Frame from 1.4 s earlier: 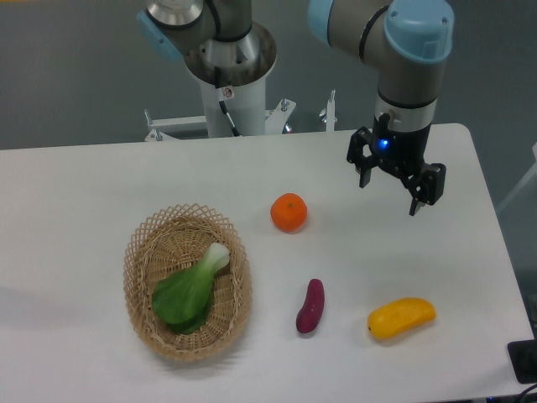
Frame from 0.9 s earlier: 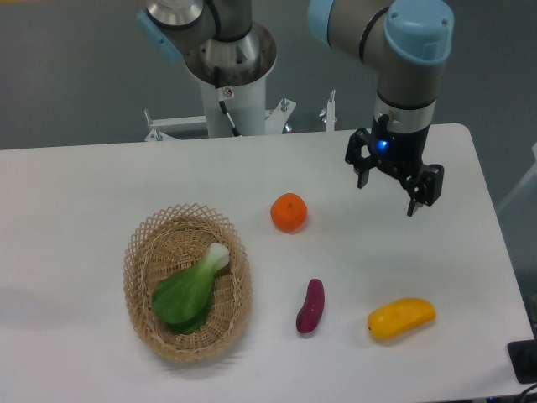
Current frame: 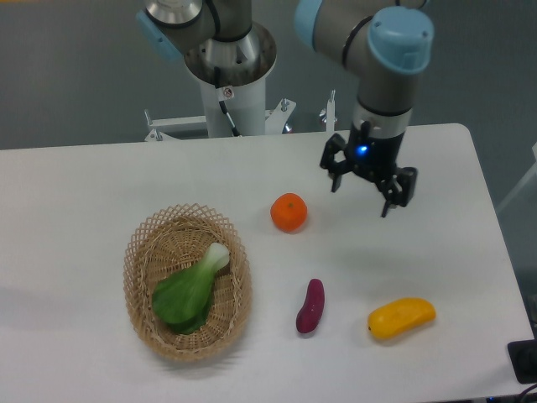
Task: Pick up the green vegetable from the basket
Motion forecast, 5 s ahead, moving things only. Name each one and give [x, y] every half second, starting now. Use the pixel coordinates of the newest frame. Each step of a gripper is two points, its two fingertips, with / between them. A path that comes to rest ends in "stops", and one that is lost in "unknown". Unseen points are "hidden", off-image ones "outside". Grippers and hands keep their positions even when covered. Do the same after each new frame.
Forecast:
green bok choy: [190, 290] [190, 290] [190, 290] [190, 290] [190, 290] [190, 290] [188, 290] [188, 292] [188, 295] [206, 302] [277, 288]
gripper: [385, 213]/[339, 190] [293, 249]/[249, 229] [231, 267]/[194, 242] [224, 271]/[190, 245] [223, 275]/[189, 249] [225, 273]/[192, 248] [222, 276]/[201, 261] [219, 275]/[204, 264] [218, 276]/[203, 265] [229, 281]/[212, 270] [305, 270]/[285, 259]

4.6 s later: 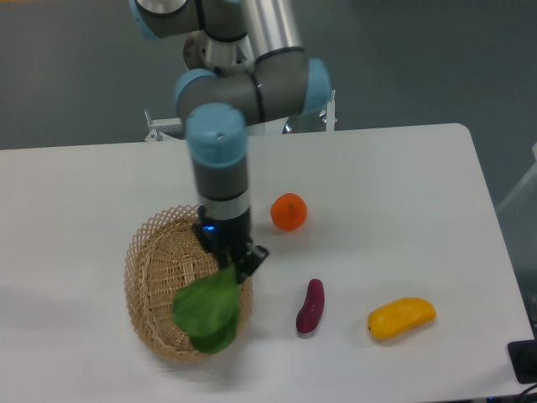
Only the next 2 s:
green bok choy: [210, 303] [296, 284] [344, 256] [348, 254] [352, 253]
gripper: [239, 281]/[221, 270] [324, 262]/[304, 251] [376, 236]/[356, 225] [383, 233]/[363, 222] [385, 233]/[364, 221]

